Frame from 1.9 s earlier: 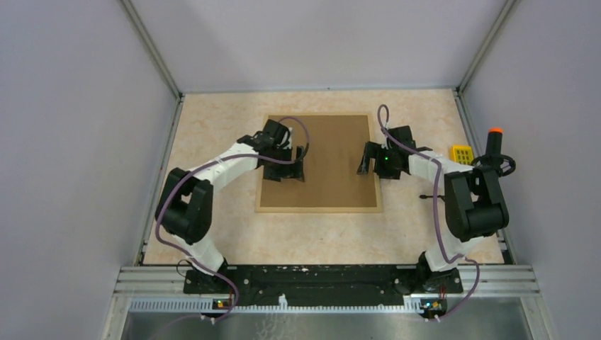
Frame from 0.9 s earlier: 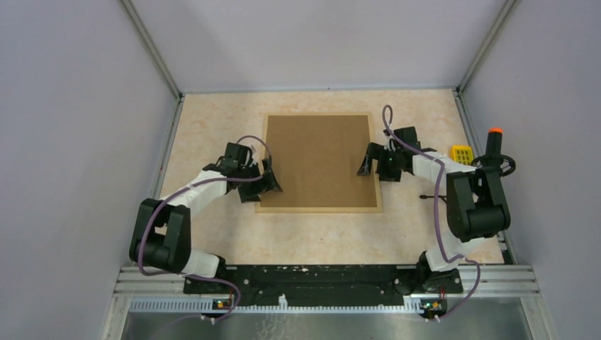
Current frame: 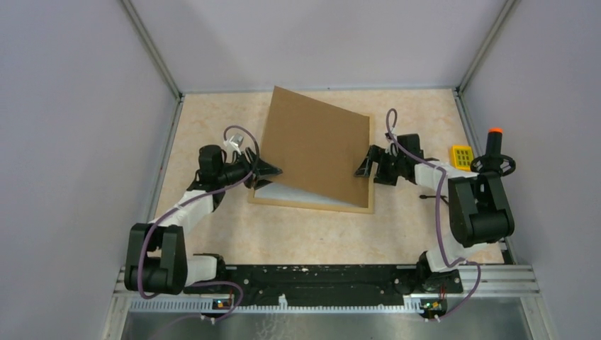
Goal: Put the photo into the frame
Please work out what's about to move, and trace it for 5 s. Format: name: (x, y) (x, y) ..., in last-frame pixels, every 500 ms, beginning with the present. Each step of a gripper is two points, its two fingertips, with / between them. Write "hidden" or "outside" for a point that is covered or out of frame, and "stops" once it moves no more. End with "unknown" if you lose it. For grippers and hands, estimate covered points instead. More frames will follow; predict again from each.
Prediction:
brown backing board: (316, 146) (316, 144) (306, 128) (310, 116) (314, 121) (319, 148) (321, 150) (323, 153) (319, 150) stops
robot's left gripper: (279, 176)/(282, 170) (279, 171)/(279, 171) (263, 156)/(263, 156) (261, 148)/(261, 148) (260, 163)/(262, 154) (250, 182)/(259, 171) (247, 179)/(256, 169) (252, 179)/(258, 173) (254, 180)/(258, 177) stops
robot's right gripper: (355, 174)/(373, 180) (361, 177)/(383, 183) (358, 148)/(378, 158) (347, 137)/(354, 150) (355, 132)/(355, 132) (358, 156)/(358, 157) (362, 160)/(362, 160) (360, 161)/(360, 161) (351, 157)/(352, 157) (357, 155)/(357, 156) (351, 157)/(351, 157)

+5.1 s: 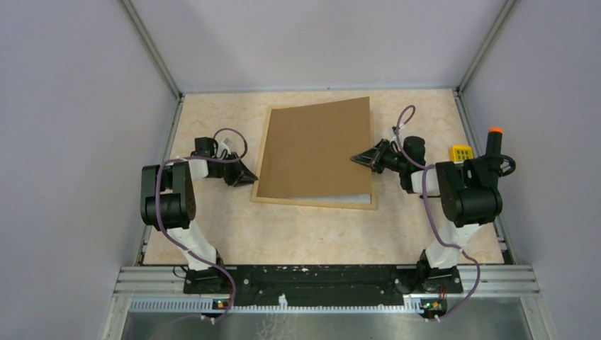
light wooden picture frame: (317, 154) (318, 153) (318, 153) (318, 153) (318, 153) (317, 151) (314, 148) (312, 146) (312, 146) (312, 156) (313, 171)
brown backing board: (316, 148) (317, 149) (318, 151) (318, 153) (318, 153) (317, 151) (314, 148) (312, 146) (312, 146) (312, 156) (313, 171)
robot's left gripper: (255, 180)/(258, 178) (256, 180)/(258, 178) (257, 180)/(259, 178) (257, 181)/(259, 178) (257, 181)/(259, 179) (256, 179)/(259, 177) (254, 177)/(257, 175) (256, 177)/(258, 175) (252, 173)/(264, 165) (258, 167)/(268, 160) (254, 185)/(267, 178)
robot's right gripper: (351, 158)/(351, 158) (352, 158)/(356, 161) (353, 163)/(372, 167) (355, 158)/(376, 159) (361, 172)/(375, 176) (357, 168)/(368, 170) (351, 165)/(363, 165) (326, 174)/(340, 169) (339, 152)/(362, 151) (356, 149)/(374, 153) (355, 180)/(373, 184)

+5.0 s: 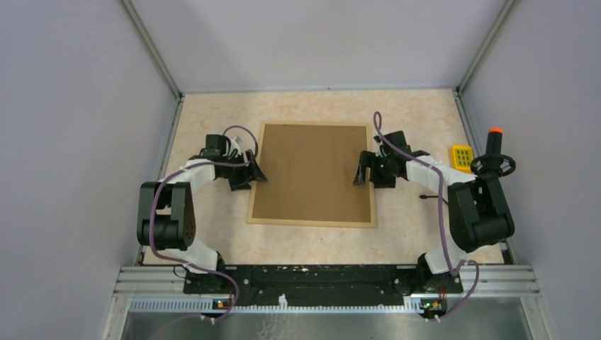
robot's left gripper: (252, 187)/(267, 179) (257, 192)/(264, 188) (257, 193)/(261, 190) stops
robot's right gripper: (355, 182)/(374, 185) (372, 204)/(377, 205) (373, 209)/(377, 210) (370, 208)/(373, 209) (369, 211)/(374, 209) (354, 196)/(372, 192) (370, 165)/(376, 166) (369, 171)/(372, 172) (371, 174)/(374, 175) stops

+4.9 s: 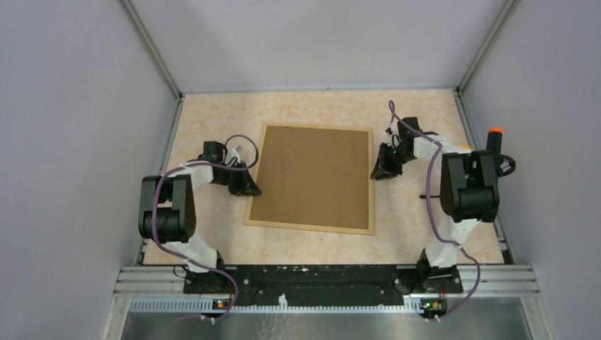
light wooden picture frame: (313, 176) (312, 175) (311, 175) (299, 175) (299, 175) (299, 175) (299, 175) (298, 174) (294, 171) stops
brown backing board: (313, 176) (312, 175) (311, 175) (299, 175) (299, 175) (299, 175) (299, 175) (298, 174) (294, 171) stops
robot's left gripper: (259, 193)/(261, 192) (259, 193)/(260, 192) (259, 193)/(260, 192) (259, 193)/(260, 193) (249, 187)/(259, 181) (246, 175)/(252, 170) (247, 175)/(250, 172) (249, 174)/(252, 172) (253, 175)/(256, 173) (253, 176)/(258, 172) (249, 181)/(260, 173)
robot's right gripper: (372, 177)/(375, 179) (369, 178)/(372, 179) (367, 177)/(370, 177) (349, 166)/(363, 166) (360, 158)/(370, 158) (355, 146)/(361, 147) (352, 141)/(357, 142) (350, 143)/(355, 143) (337, 135)/(344, 134) (329, 137)/(346, 136) (346, 169)/(365, 172)

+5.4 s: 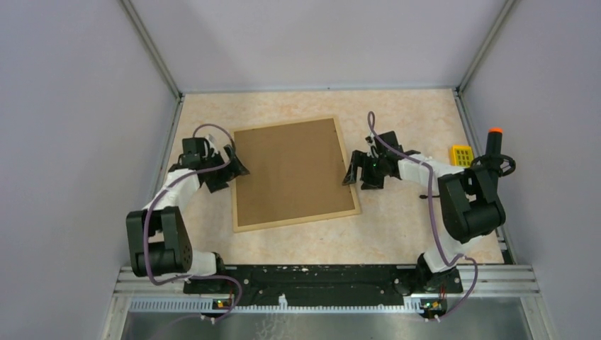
light wooden picture frame: (291, 171) (295, 171) (295, 180) (295, 180) (297, 183) (302, 189) stops
brown backing board: (291, 171) (295, 171) (295, 180) (295, 180) (297, 183) (302, 189) stops
robot's left gripper: (229, 185)/(247, 172) (232, 192)/(249, 178) (272, 231)/(293, 223) (226, 153)/(247, 142) (236, 168)/(254, 157) (241, 190)/(258, 179) stops
robot's right gripper: (344, 183)/(361, 187) (333, 170)/(348, 174) (322, 134)/(340, 136) (359, 158)/(374, 162) (347, 169)/(361, 175) (362, 157)/(369, 160) stops

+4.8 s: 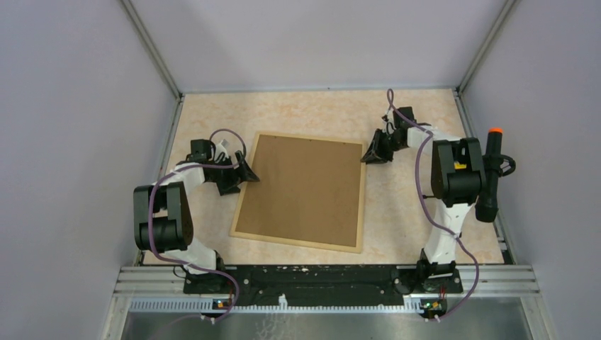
robot's left gripper: (242, 190)/(259, 180) (242, 190)/(259, 180) (243, 191)/(259, 180) (243, 191)/(259, 180) (242, 191)/(259, 180) (242, 191)/(259, 180) (242, 191)/(259, 180) (242, 191)/(259, 180) (242, 191)/(259, 180) (241, 191)/(258, 180) (233, 200)/(249, 185)
robot's right gripper: (364, 161)/(366, 162) (363, 161)/(366, 162) (359, 153)/(364, 154) (346, 140)/(361, 134) (357, 126)/(368, 127) (352, 139)/(358, 139) (349, 138)/(353, 139) (347, 139)/(351, 139) (344, 138)/(348, 137) (340, 138)/(348, 133) (351, 139)/(374, 139)

